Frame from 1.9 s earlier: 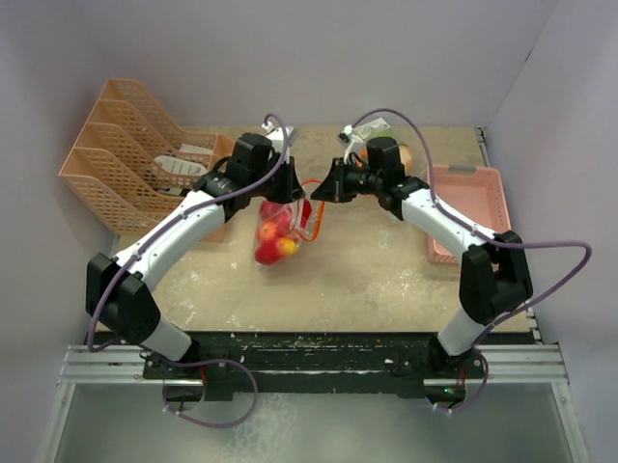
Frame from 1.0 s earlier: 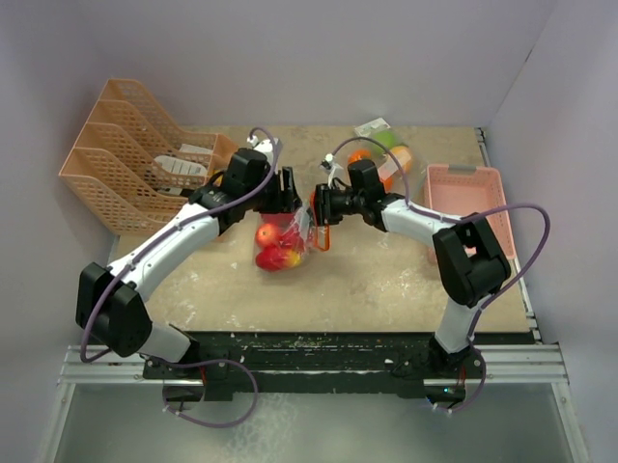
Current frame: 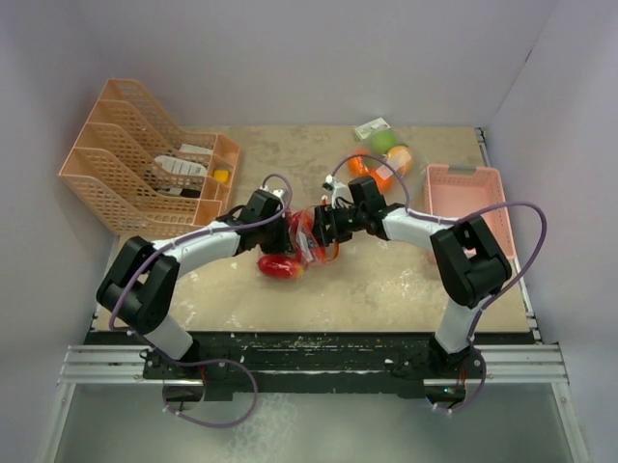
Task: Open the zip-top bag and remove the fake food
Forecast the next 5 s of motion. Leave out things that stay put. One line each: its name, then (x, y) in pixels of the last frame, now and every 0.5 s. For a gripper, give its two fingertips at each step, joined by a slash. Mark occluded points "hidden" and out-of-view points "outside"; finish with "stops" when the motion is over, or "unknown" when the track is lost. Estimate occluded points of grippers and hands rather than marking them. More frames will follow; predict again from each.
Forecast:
pinkish-red round fruit: (308, 245) (310, 246) (356, 206) (409, 191) (436, 199) (448, 200) (476, 219) (487, 237) (476, 241) (473, 240) (471, 242)
pink plastic basket: (468, 213) (468, 213) (468, 214) (469, 214) (477, 216) (483, 217) (483, 217) (482, 216) (475, 218) (461, 220) (459, 221)
robot's right gripper: (305, 247)/(320, 242) (309, 250)/(321, 246) (350, 208)/(364, 208) (422, 180)/(437, 191) (438, 194)/(453, 207) (449, 191)/(463, 205) (460, 190)/(476, 210) (447, 210)/(462, 227) (431, 221)/(439, 229) (409, 223)/(419, 229) (423, 199)/(438, 208)

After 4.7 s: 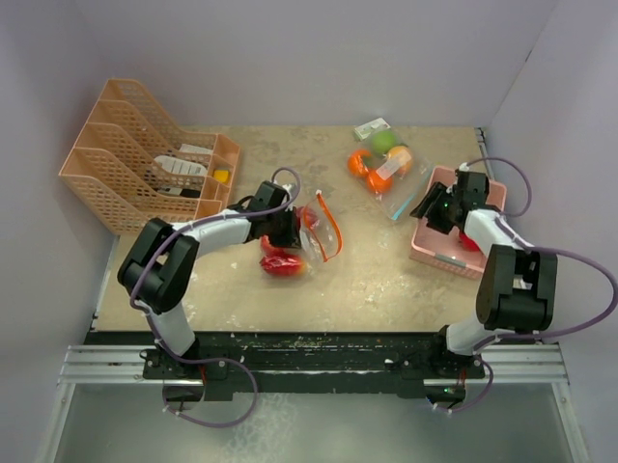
clear bag with orange zipper: (301, 238) (297, 235) (297, 237) (298, 234) (291, 228) (284, 223) (284, 234) (286, 240) (288, 244) stops
red-yellow apple: (273, 242) (273, 240) (274, 240) (282, 235) (281, 227) (274, 224) (279, 238) (281, 242) stops
red pomegranate: (305, 218) (301, 218) (301, 219) (303, 217) (297, 215) (287, 211) (293, 220) (295, 223) stops
dark red round fruit: (280, 219) (277, 216) (276, 215) (278, 212) (275, 204) (268, 197) (270, 209) (270, 217) (270, 222) stops
red-yellow mango: (283, 263) (280, 262) (280, 262) (281, 258) (273, 247) (265, 240) (266, 254) (269, 264) (270, 268) stops
robot's left gripper: (301, 246)/(301, 246) (295, 228)/(302, 227) (250, 228)/(277, 221) (268, 235)/(277, 231) (273, 227)/(273, 227) (271, 207)/(271, 207) (269, 222)/(269, 222) (265, 238)/(265, 238) stops
robot's right gripper: (412, 214)/(427, 223) (410, 180)/(417, 183) (326, 216)/(328, 217) (310, 226)/(313, 226) (311, 230)/(315, 231) (311, 234)/(317, 234) (305, 234)/(305, 234) (296, 223)/(296, 224) (298, 222)/(305, 221) (325, 221)/(335, 222) (329, 227)/(329, 227)

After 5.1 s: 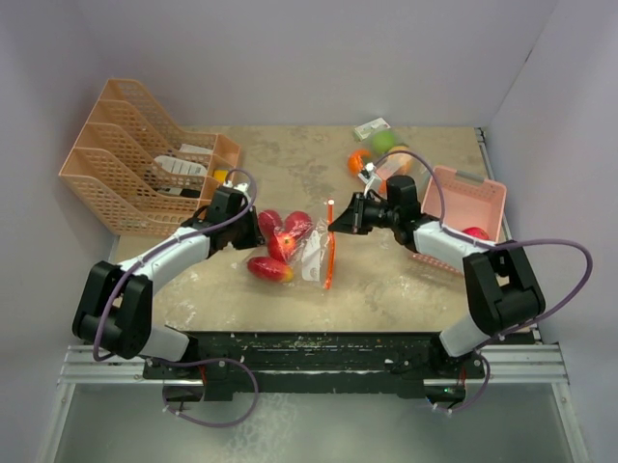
clear bag with orange zipper: (290, 246) (307, 242) (303, 235) (301, 233) (298, 241) (296, 245) (294, 245) stops
red-yellow apple: (282, 246) (298, 243) (294, 234) (290, 231) (296, 241) (300, 246) (300, 248) (302, 252) (310, 256) (319, 257) (359, 247)
red pomegranate: (298, 225) (315, 224) (312, 216) (309, 215) (304, 219) (302, 220) (301, 222) (298, 226) stops
dark red round fruit: (269, 223) (287, 219) (287, 205) (285, 201) (279, 213) (275, 220) (275, 221) (273, 223) stops
red-yellow mango: (270, 269) (285, 264) (277, 250) (271, 243) (273, 256) (275, 264) (274, 265) (272, 267) stops
robot's left gripper: (266, 242)/(266, 242) (268, 233)/(268, 233) (267, 230)/(267, 230) (269, 201)/(269, 201) (267, 222)/(267, 222) (266, 233)/(266, 233) (266, 235)/(266, 235) (267, 241)/(267, 241) (268, 244)/(268, 244) stops
robot's right gripper: (329, 227)/(329, 227) (352, 217)/(352, 217) (349, 216)/(349, 216) (349, 225)/(349, 225) (350, 224)/(360, 226) (362, 235)/(362, 235) (333, 240)/(333, 240) (302, 231)/(309, 230) (292, 252)/(310, 245) (300, 256)/(317, 248) (371, 192)/(391, 193)

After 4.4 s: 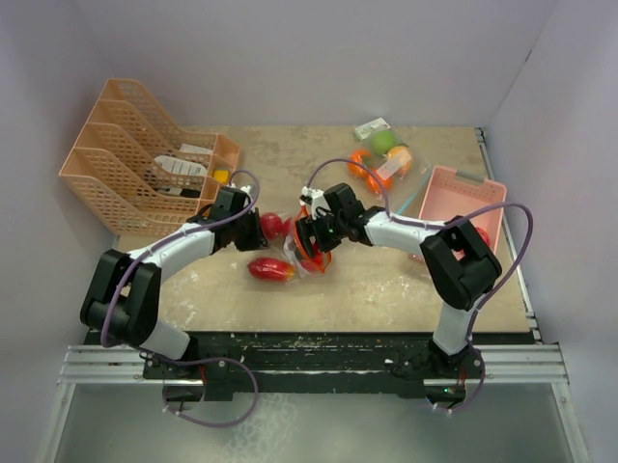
red-yellow apple: (313, 258) (353, 248) (394, 238) (435, 228) (442, 239) (447, 246) stops
red pomegranate: (295, 229) (296, 230) (297, 231) (298, 231) (298, 231) (298, 231) (294, 230) (293, 230) (283, 225) (283, 223) (277, 218)
red-yellow mango: (271, 269) (271, 269) (271, 270) (271, 270) (271, 270) (271, 270) (273, 270) (274, 270) (282, 267) (285, 264) (286, 262)
robot's right gripper: (296, 257)/(313, 249) (359, 200)/(379, 200) (413, 197)/(435, 206) (424, 200)/(452, 214) (391, 201)/(405, 204) (328, 236)/(337, 236) (295, 234)/(305, 230) (293, 246)/(310, 240) (282, 222)/(300, 214) (274, 236)/(292, 228) (261, 214)/(281, 204)

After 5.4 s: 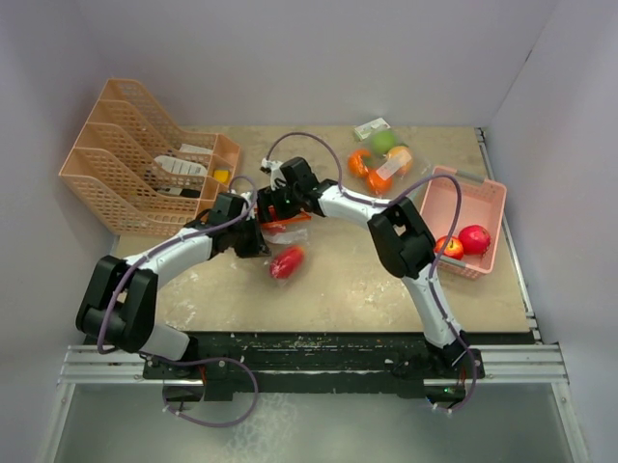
clear bag with orange zipper: (285, 243) (296, 244) (304, 244) (308, 243) (309, 244) (309, 244) (309, 244) (312, 241) (311, 239) stops
red pomegranate: (275, 212) (308, 213) (334, 216) (355, 211) (406, 186) (440, 213) (436, 213) (432, 221) stops
dark red round fruit: (264, 224) (273, 229) (287, 232) (299, 231) (299, 231) (299, 231) (300, 231) (303, 227) (301, 228) (299, 229) (297, 233)
red-yellow mango: (287, 261) (287, 267) (289, 270) (291, 269) (291, 269) (291, 269) (292, 268) (296, 264) (298, 263) stops
robot's left gripper: (270, 253)/(270, 253) (269, 258)/(269, 258) (272, 252)/(272, 252) (272, 255)/(272, 255) (272, 256)/(272, 256) (272, 256)/(272, 256) (274, 256)/(274, 256) (278, 252)/(278, 252) (280, 253)/(280, 253) stops
robot's right gripper: (258, 226)/(275, 218) (277, 234)/(295, 226) (326, 210)/(345, 209) (329, 217)/(347, 214) (394, 173)/(415, 179) (433, 199)/(454, 213) (433, 196)/(458, 210) (365, 208)/(382, 211) (320, 233)/(324, 233) (309, 241)/(316, 243) (298, 220)/(299, 221)

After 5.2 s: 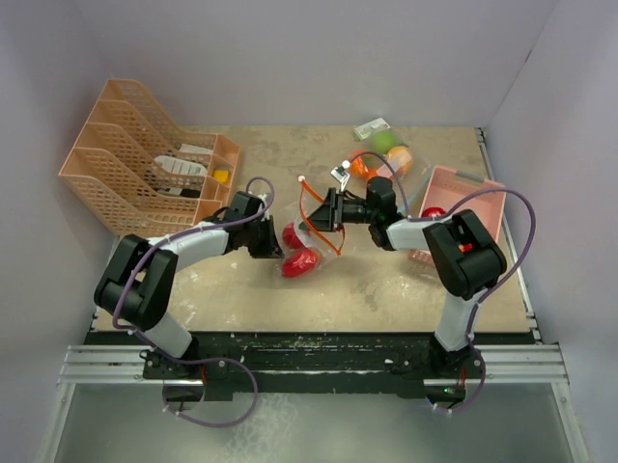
dark red round fruit: (295, 234) (299, 230) (300, 228) (297, 228) (289, 232) (285, 234) (282, 232) (280, 227) (292, 225) (290, 226) (279, 230)
robot's right gripper: (300, 225)/(302, 226) (314, 229)/(318, 229) (337, 220)/(337, 220) (311, 234)/(311, 234) (298, 217)/(303, 216) (283, 234)/(296, 229) (276, 243)/(290, 236) (276, 239)/(288, 234) (310, 213)/(320, 211) (303, 214)/(317, 211) (271, 229)/(289, 220)

